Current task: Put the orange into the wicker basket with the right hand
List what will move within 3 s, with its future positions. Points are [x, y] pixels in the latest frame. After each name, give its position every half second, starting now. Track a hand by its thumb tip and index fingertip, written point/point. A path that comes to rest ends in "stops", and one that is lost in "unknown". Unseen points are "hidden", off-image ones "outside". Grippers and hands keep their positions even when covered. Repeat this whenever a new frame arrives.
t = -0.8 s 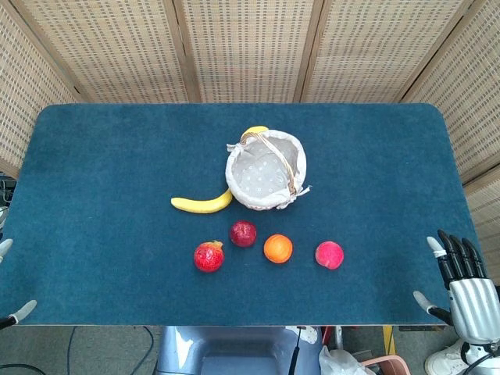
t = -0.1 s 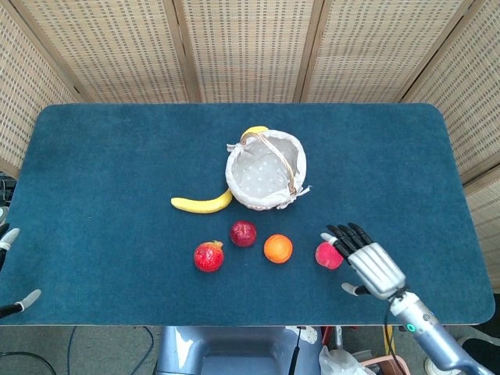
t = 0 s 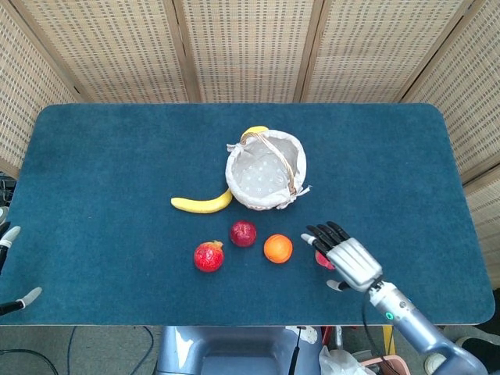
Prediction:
orange: [278, 248] [278, 249] [275, 246] [259, 219] [243, 187] hidden [274, 167]
left hand: [40, 289]/[19, 227] [40, 287]/[19, 225] [40, 285]/[19, 223] [39, 283]/[18, 221] [40, 278]/[18, 217] [42, 277]/[21, 216] [44, 283]/[25, 222]
right hand: [328, 282]/[302, 235] [298, 274]/[276, 235] [276, 265]/[259, 232] [255, 235]/[243, 204] [248, 209]/[225, 166] [256, 200]/[230, 148] [319, 219]/[300, 166]

